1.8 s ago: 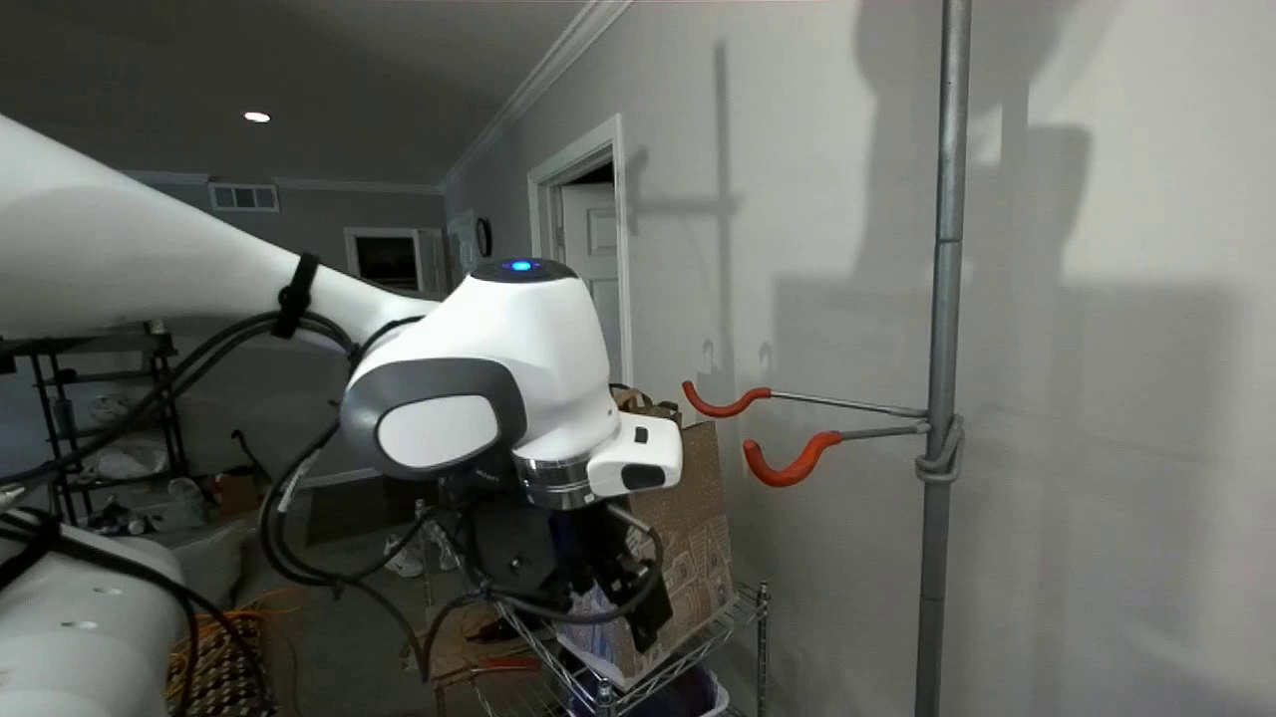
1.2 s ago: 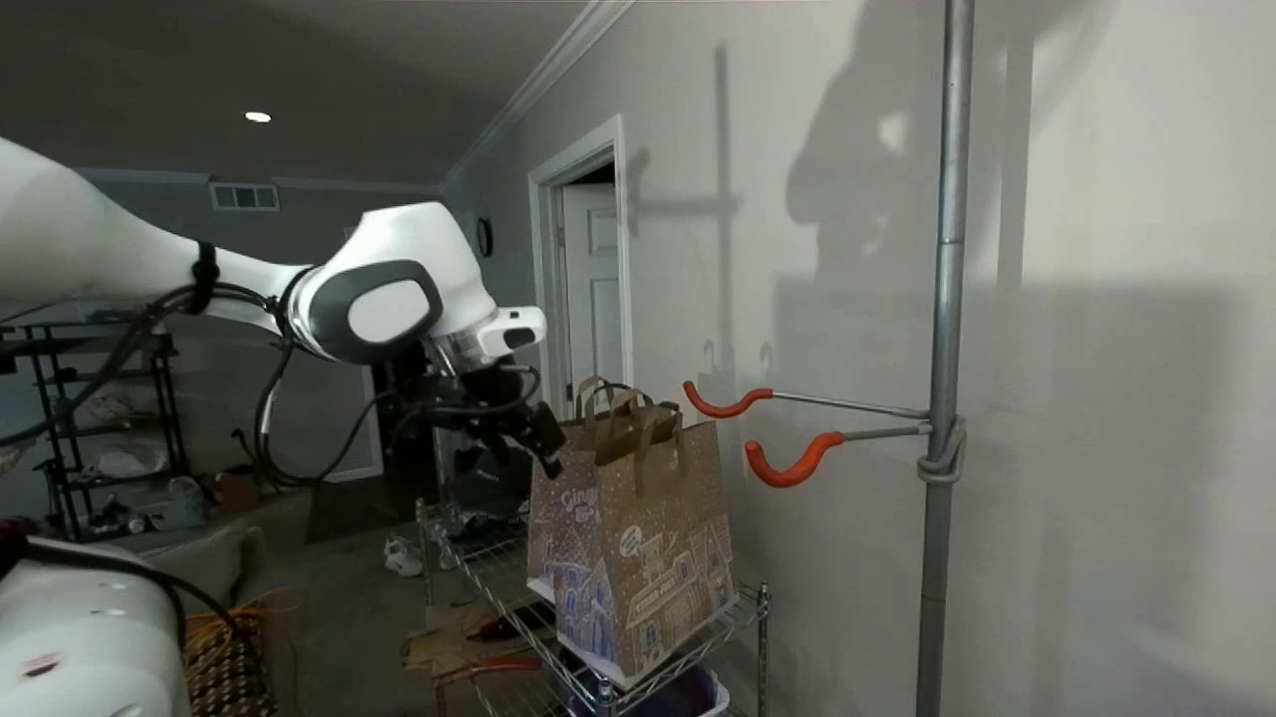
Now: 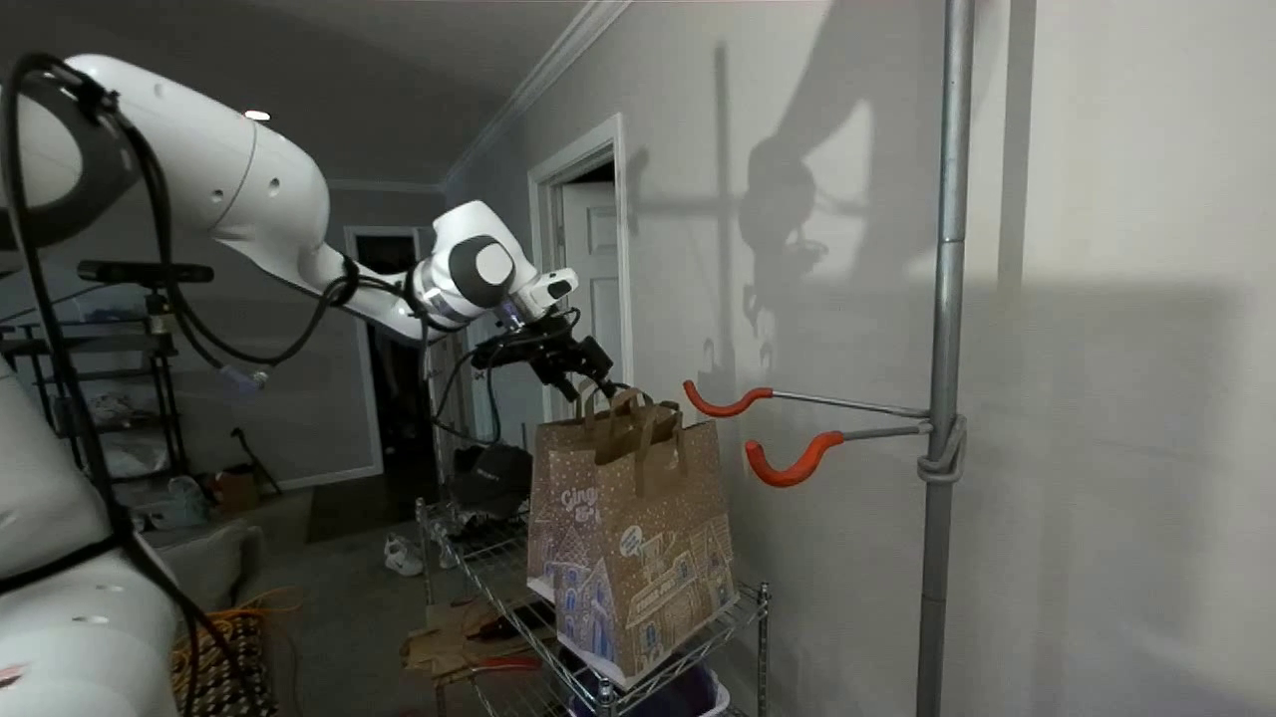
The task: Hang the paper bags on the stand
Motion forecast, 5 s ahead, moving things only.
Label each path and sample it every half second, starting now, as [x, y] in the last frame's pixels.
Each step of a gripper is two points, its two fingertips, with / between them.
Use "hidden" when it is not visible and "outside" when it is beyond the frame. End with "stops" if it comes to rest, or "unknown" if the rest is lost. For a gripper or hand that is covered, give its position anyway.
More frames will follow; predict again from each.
brown printed paper bag: [642, 548] [642, 548] [642, 548] [642, 548] [642, 548] [644, 548] [649, 548] [661, 554] [609, 537] [581, 533] [600, 553]
gripper: [612, 395]/[577, 399] [650, 400]/[621, 396] [665, 407]/[637, 408] [665, 394]/[637, 404] [684, 402]/[657, 414] [676, 422]/[656, 426] [670, 421]/[665, 421] [665, 420]/[663, 420] [619, 386]/[616, 386] [575, 385]/[572, 386] [588, 418]/[584, 418]

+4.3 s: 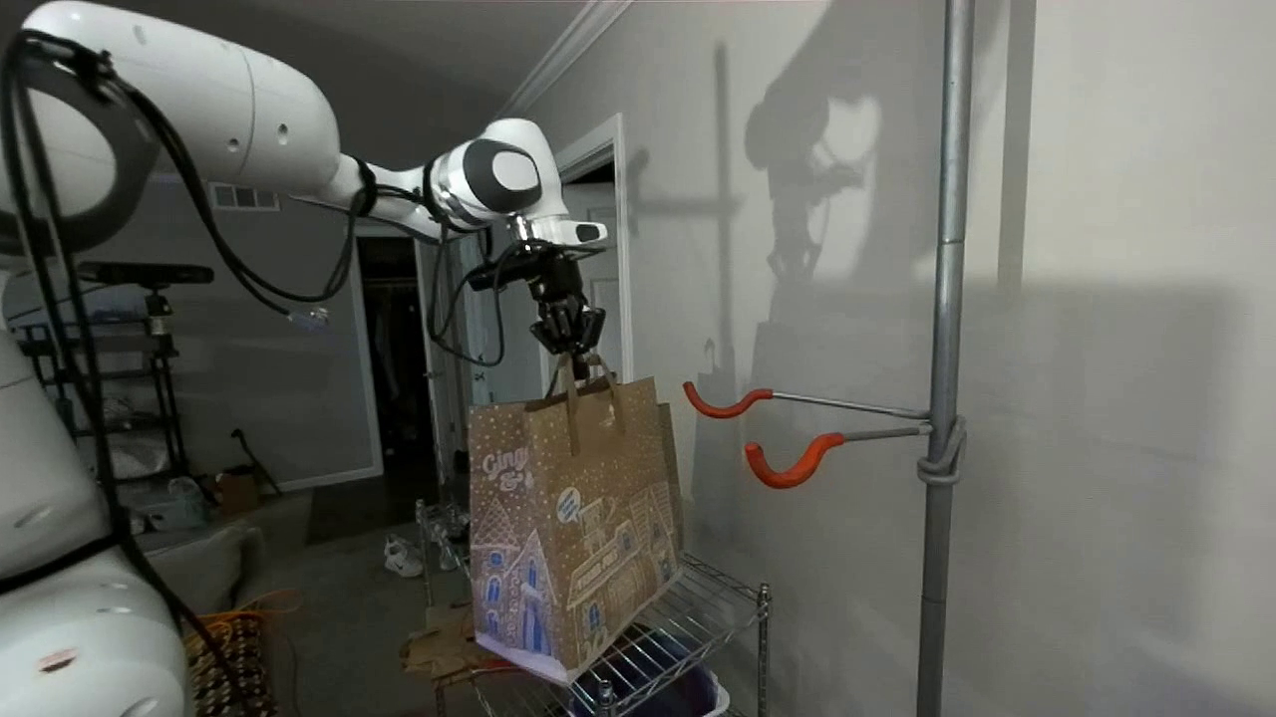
brown printed paper bag: [572, 524] [591, 544] [610, 563] [632, 582] [693, 587] [732, 592] [746, 598] [760, 604] stops
gripper: [586, 377]/[584, 378] [582, 400]/[580, 401] [597, 430]/[592, 431] [626, 438]/[621, 438] [674, 431]/[669, 432] [718, 424]/[713, 425] [733, 443]/[728, 444] [752, 440]/[747, 442] [755, 453]/[750, 454] [756, 449]/[752, 450] [738, 435]/[734, 435]

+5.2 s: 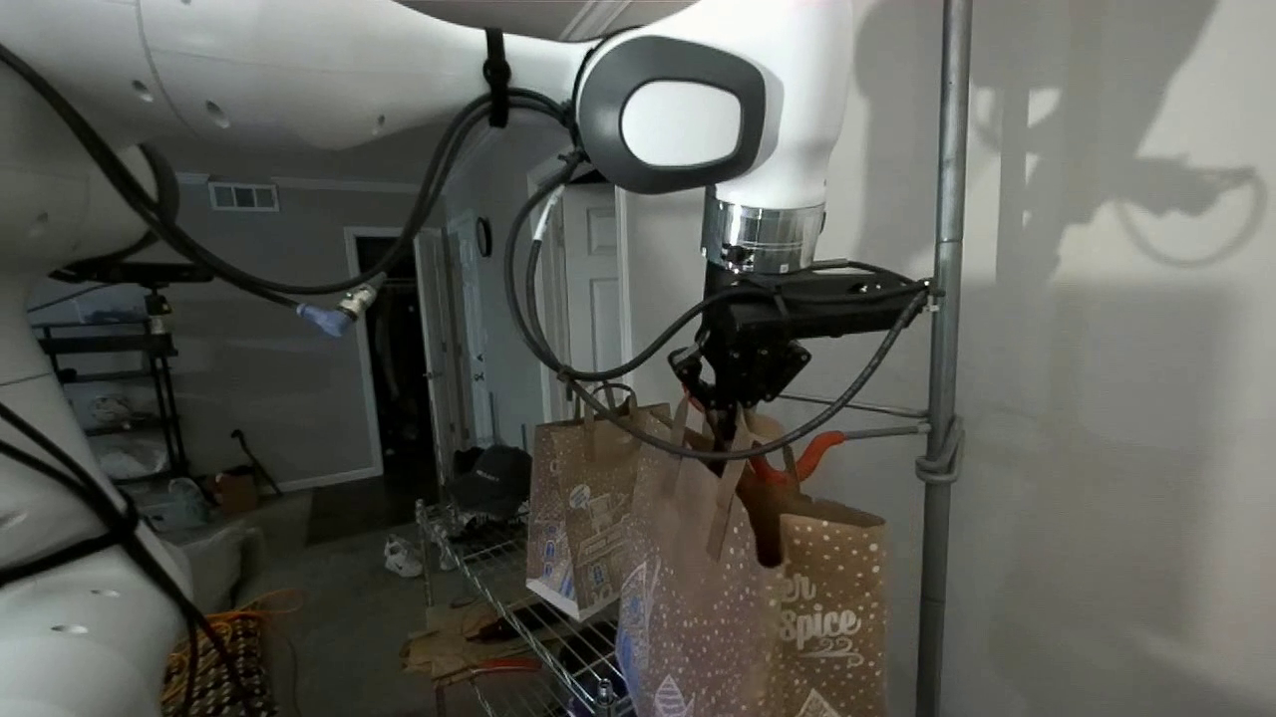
brown printed paper bag: [754, 605] [733, 605] [742, 613] [753, 621] [785, 614] [781, 618] [829, 633] [813, 640] [788, 634] [782, 628] [806, 622]
gripper: [731, 437]/[726, 438] [712, 443]/[708, 443] [731, 447]/[727, 446] [739, 457]/[734, 457] [750, 433]/[744, 432] [766, 442]/[761, 441] [786, 471]/[782, 471] [808, 472]/[776, 469] [834, 468]/[759, 462] [845, 461]/[753, 453] [817, 445]/[729, 428]

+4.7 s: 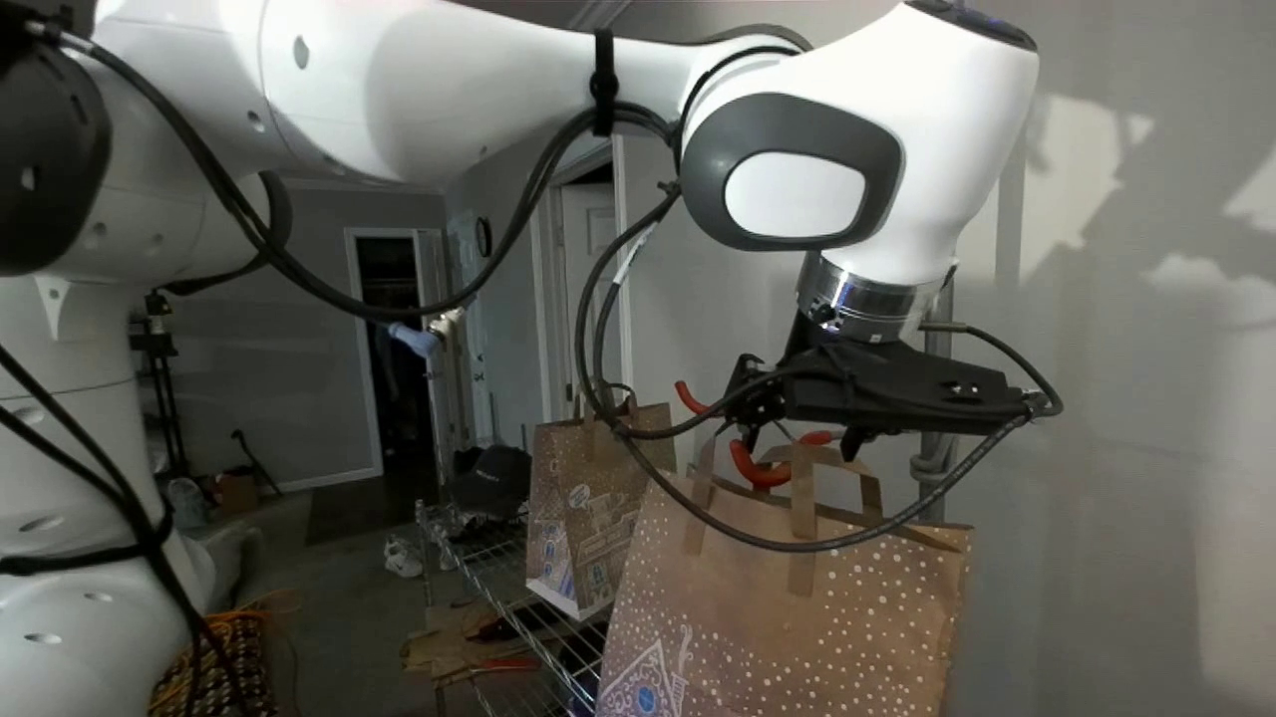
brown printed paper bag: [782, 625] [828, 620] [875, 614] [890, 613] [886, 615] [881, 617] [844, 617] [859, 617] [864, 617] [846, 617] [864, 617]
gripper: [841, 458]/[750, 449] [789, 427]/[704, 399] [790, 437]/[708, 399] [800, 434]/[716, 398] [809, 388]/[718, 373] [728, 363]/[648, 368] [616, 378]/[555, 389] [563, 396]/[512, 410] [579, 410]/[531, 419] [588, 402]/[544, 400] [598, 391]/[557, 388]

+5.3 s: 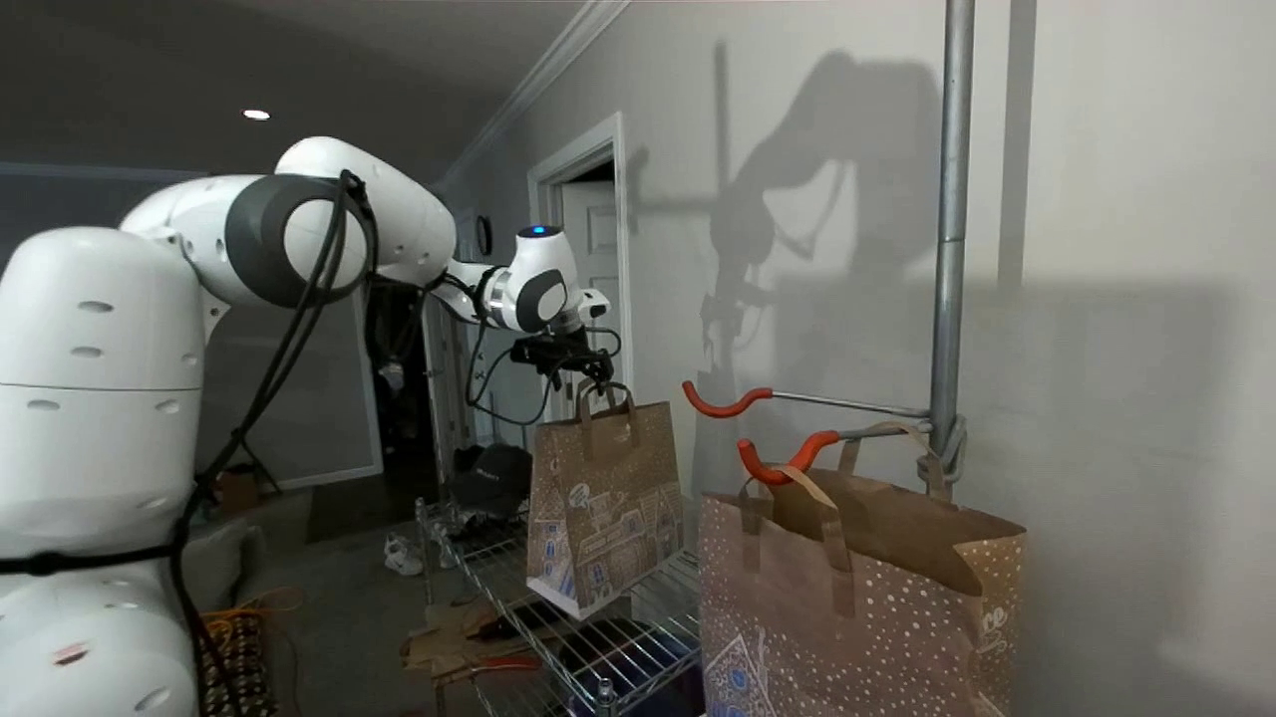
brown printed paper bag: [604, 504] [604, 504] [604, 504] [604, 504] [605, 504] [610, 504] [608, 494] [547, 491] [590, 500] [611, 513] [631, 525]
gripper: [600, 394]/[561, 390] [618, 378]/[583, 379] [615, 388]/[583, 391] [602, 404]/[579, 404] [595, 411]/[586, 411] [593, 411]/[592, 411] [586, 396]/[585, 396] [549, 380]/[547, 380] [591, 370]/[588, 370] [656, 376]/[654, 376] [659, 377]/[656, 377]

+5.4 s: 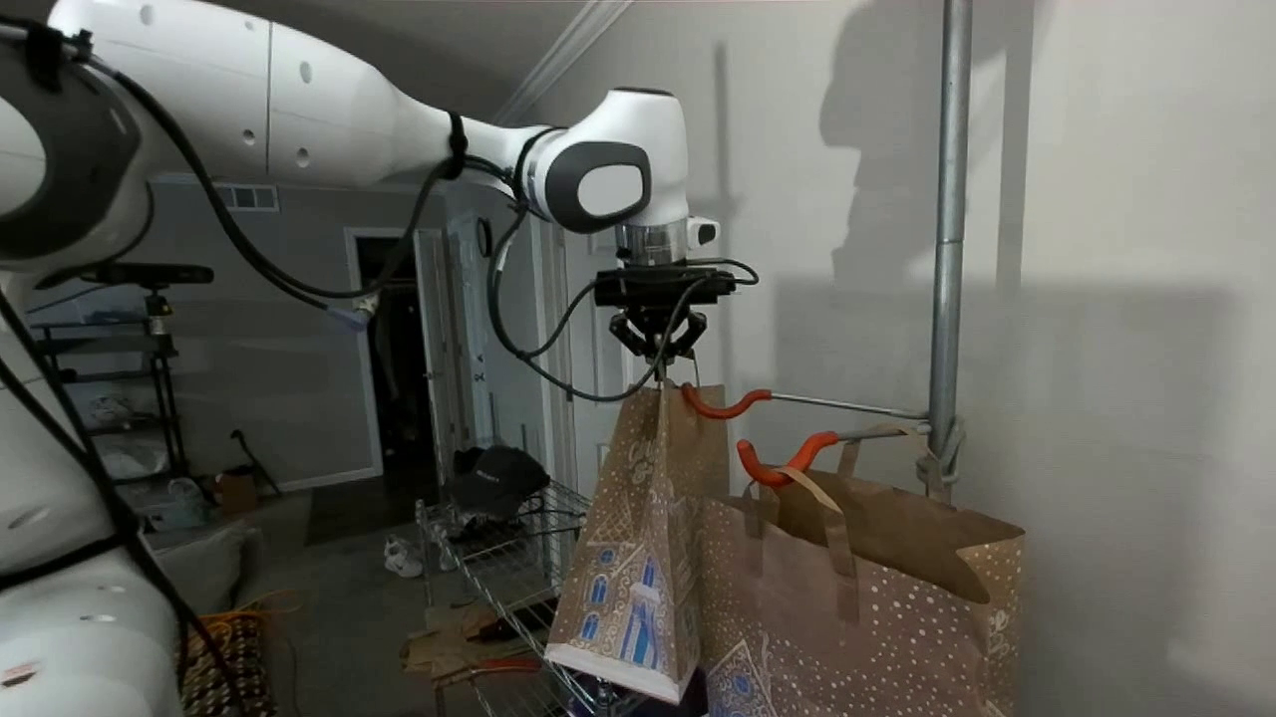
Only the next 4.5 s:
brown printed paper bag: [648, 536] [651, 547] [654, 558] [657, 568] [660, 577] [675, 579] stops
gripper: [663, 379]/[661, 379] [674, 389]/[672, 388] [683, 408]/[680, 408] [677, 418]/[674, 417] [676, 427]/[672, 425] [689, 430]/[658, 418] [703, 426]/[646, 406] [697, 418]/[638, 400] [679, 413]/[614, 404] [652, 421]/[585, 416]

